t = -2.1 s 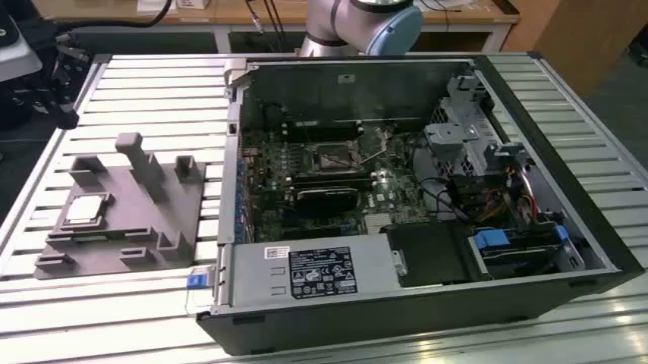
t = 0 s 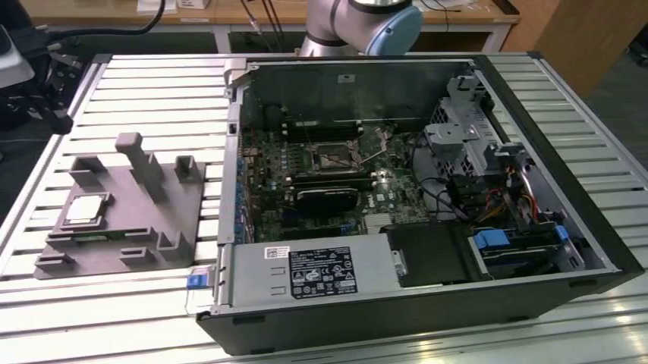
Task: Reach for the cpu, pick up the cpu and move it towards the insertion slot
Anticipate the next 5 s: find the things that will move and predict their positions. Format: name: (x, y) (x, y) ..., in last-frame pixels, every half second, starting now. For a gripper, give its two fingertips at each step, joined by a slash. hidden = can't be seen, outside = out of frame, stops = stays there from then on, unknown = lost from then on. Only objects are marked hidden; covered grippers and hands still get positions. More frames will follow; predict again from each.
black robot gripper: (60, 130)/(67, 129) (58, 135)/(65, 134) (57, 140)/(65, 139) (56, 145)/(63, 144) (55, 150)/(62, 149) (53, 155)/(60, 154) (52, 160)/(59, 159) (54, 165)/(61, 164) (56, 171)/(63, 170) (59, 177)/(66, 176) (62, 182)/(69, 181)

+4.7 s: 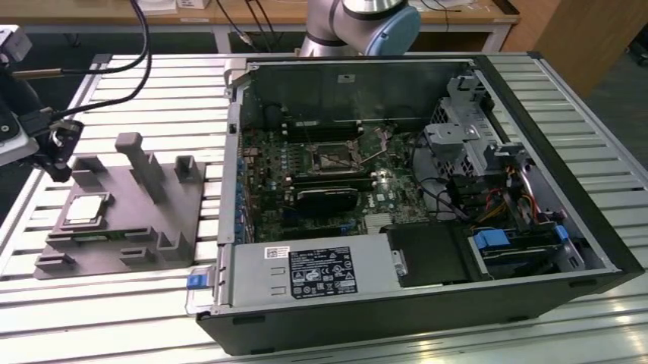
black robot gripper: (60, 179)/(67, 178) (63, 184)/(70, 183) (66, 188)/(73, 187) (69, 193)/(76, 192) (71, 197)/(78, 196) (72, 201)/(79, 200) (72, 203)/(80, 202) (73, 205)/(81, 204) (75, 207)/(82, 206) (71, 208)/(85, 207) (66, 208)/(91, 206)

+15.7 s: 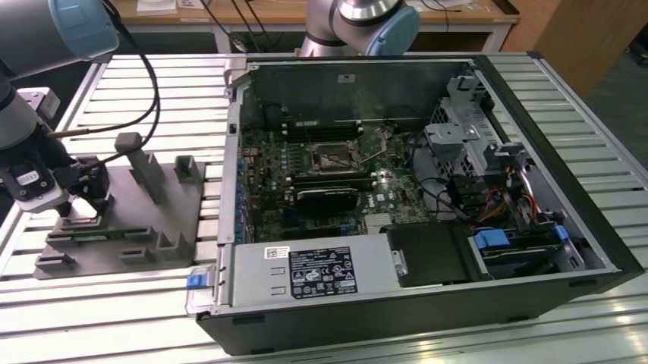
silver CPU chip: (84, 209) (82, 207) (76, 202) (70, 197) (63, 190) (57, 183) (50, 175) (41, 166) (31, 157) (21, 146) (11, 134)
black robot gripper: (66, 214)/(103, 211) (64, 212)/(101, 209) (58, 208)/(96, 204) (52, 203)/(92, 199) (46, 196)/(86, 192) (39, 189)/(80, 185) (30, 181)/(73, 177) (21, 172)/(66, 168) (11, 162)/(58, 158) (1, 151)/(50, 147) (0, 139)/(40, 135)

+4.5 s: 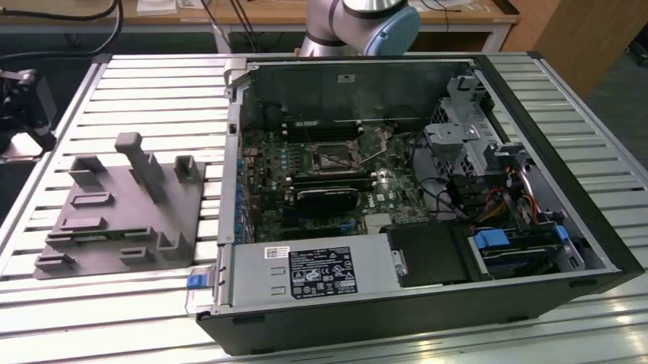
silver CPU chip: (21, 146) (11, 134) (4, 125) (3, 119) (2, 113) (0, 106) (6, 104) (12, 103) (19, 102) (37, 102) (48, 101)
black robot gripper: (1, 151)/(50, 147) (0, 139)/(40, 135) (0, 130)/(32, 126) (0, 123)/(27, 119) (0, 117)/(22, 113) (0, 110)/(17, 106) (0, 108)/(25, 104) (0, 107)/(37, 103) (0, 105)/(49, 102) (15, 105)/(66, 102) (23, 105)/(77, 101)

